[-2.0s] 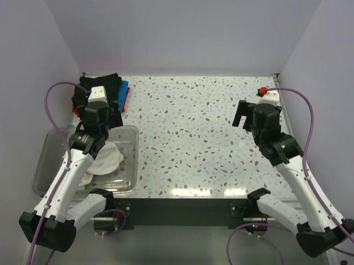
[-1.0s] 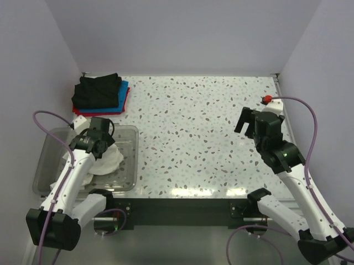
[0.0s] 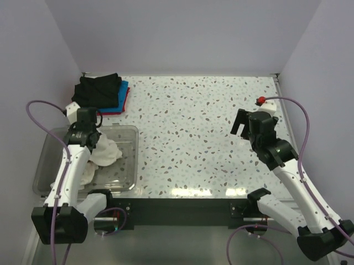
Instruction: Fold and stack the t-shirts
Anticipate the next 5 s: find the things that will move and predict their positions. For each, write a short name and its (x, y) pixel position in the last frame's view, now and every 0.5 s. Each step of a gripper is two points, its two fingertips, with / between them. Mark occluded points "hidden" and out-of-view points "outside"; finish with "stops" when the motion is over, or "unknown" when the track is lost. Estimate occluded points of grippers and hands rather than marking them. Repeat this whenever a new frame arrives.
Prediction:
white t-shirt with red print: (92, 157) (123, 129) (183, 121) (204, 132) (203, 137) (203, 137) (203, 137) (200, 128) (205, 126) (210, 136) (210, 136)
robot's left gripper: (88, 137)/(88, 137) (105, 69)/(105, 69) (185, 52)/(185, 52) (192, 91)/(202, 91) (156, 108)/(175, 106) (138, 121)/(157, 118) (133, 127)/(153, 122) (124, 114)/(145, 109) (126, 105)/(147, 101) (142, 120)/(163, 118) (144, 125)/(164, 124)
robot's right gripper: (235, 123)/(256, 128) (232, 115)/(253, 119) (240, 114)/(262, 119) (249, 120)/(270, 127) (204, 144)/(221, 142) (179, 170)/(193, 165) (188, 172)/(189, 172) (167, 129)/(167, 129) (240, 123)/(251, 127) (229, 127)/(244, 131) (217, 131)/(231, 134)

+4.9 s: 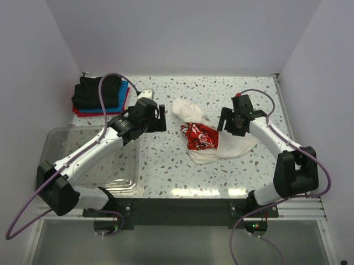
white t-shirt with red print: (210, 136) (210, 136) (217, 122) (214, 128) (214, 130) (214, 130) (215, 130) (215, 130) (216, 128) (221, 121) (225, 113)
robot's left gripper: (144, 125)/(164, 123) (145, 126)/(165, 125) (148, 126)/(167, 126) (146, 131)/(165, 130) (145, 132)/(165, 131) (146, 132)/(165, 131) (146, 132)/(165, 131) (146, 132)/(165, 131) (146, 132)/(165, 131) (161, 127)/(180, 131) (209, 127)/(226, 135)
robot's right gripper: (218, 130)/(232, 134) (220, 136)/(221, 136) (232, 105)/(232, 105) (223, 136)/(229, 137) (223, 134)/(229, 135) (229, 132)/(230, 132) (231, 124)/(234, 125) (230, 132)/(236, 132) (233, 130)/(233, 130) (245, 82)/(245, 82) (251, 63)/(251, 63)

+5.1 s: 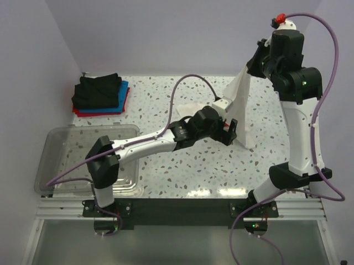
white t-shirt with red print: (227, 112) (223, 113) (220, 114) (216, 117) (215, 132) (213, 145) stops
robot's left gripper: (219, 126)/(237, 135) (233, 121)/(251, 128) (232, 121)/(232, 121) (185, 98)/(185, 98) (182, 114)/(198, 125) (178, 136)/(193, 146) (188, 147)/(199, 154) (192, 149)/(201, 153) (193, 147)/(199, 150) (196, 148)/(201, 150) (195, 150)/(199, 151)
robot's right gripper: (250, 63)/(250, 63) (244, 66)/(244, 66) (246, 72)/(246, 72) (259, 70)/(259, 70) (276, 93)/(276, 93) (264, 111)/(264, 111) (262, 112)/(262, 112) (261, 114)/(261, 114) stops

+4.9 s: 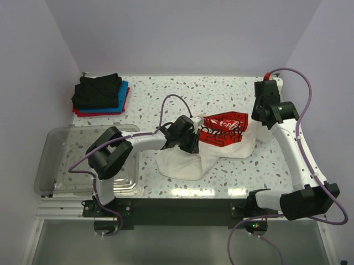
white t-shirt with red print: (213, 145) (213, 145) (213, 145) (211, 142) (212, 106) (228, 84) (226, 104) (222, 105) (227, 62) (238, 93) (226, 116)
robot's left gripper: (195, 150)/(199, 151) (194, 150)/(200, 152) (195, 153)/(199, 154) (193, 145)/(193, 145) (155, 66)/(155, 66) (109, 39)/(109, 39) (128, 31)/(128, 31) (158, 46)/(158, 46) (135, 24)/(135, 24) (113, 25)/(113, 25) (158, 50)/(158, 50)
robot's right gripper: (261, 115)/(261, 115) (261, 115)/(261, 115) (261, 116)/(261, 116) (265, 112)/(265, 112) (294, 64)/(294, 64) outside outside (290, 34)/(290, 34) (333, 13)/(333, 13) outside (315, 10)/(315, 10)

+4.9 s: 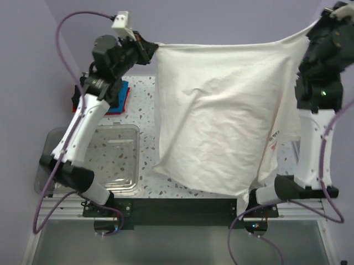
white t-shirt with red print: (227, 115) (224, 127) stops
robot's left gripper: (155, 44)/(155, 44) (146, 73)/(162, 68) (176, 104)/(193, 102) (167, 117)/(183, 114) (156, 98)/(167, 95) (161, 93)/(169, 91) (161, 93)/(168, 91) (162, 93)/(165, 93) (161, 91)/(161, 91) (161, 89)/(164, 88) (161, 92)/(165, 91)
robot's right gripper: (333, 8)/(333, 8) (248, 70)/(267, 73) (254, 94)/(273, 101) (245, 115)/(262, 122) (244, 116)/(260, 124) (242, 120)/(258, 128) (242, 122)/(257, 130) stops

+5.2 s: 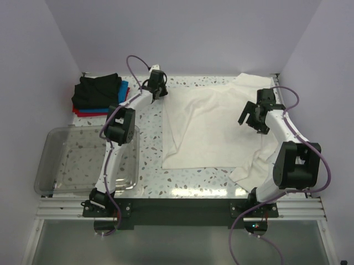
white t-shirt with red print: (224, 128) (224, 128) (224, 128) (223, 128) (223, 127) (223, 127) (222, 127) (217, 127) (208, 127) (211, 126) (214, 125)
robot's left gripper: (161, 92)/(165, 91) (163, 91)/(163, 91) (164, 90)/(164, 90) (164, 81)/(164, 81) (158, 78)/(158, 78) (159, 93)/(163, 92) (186, 111)/(192, 111) (174, 125)/(177, 124) (153, 114)/(157, 113) (168, 115)/(173, 114) (175, 132)/(179, 132)
robot's right gripper: (241, 124)/(257, 131) (241, 124)/(257, 131) (241, 124)/(257, 132) (241, 126)/(257, 133) (242, 128)/(257, 135) (242, 128)/(257, 135) (238, 135)/(253, 142) (225, 139)/(240, 144) (210, 135)/(226, 138) (243, 130)/(257, 138) (252, 139)/(267, 148)

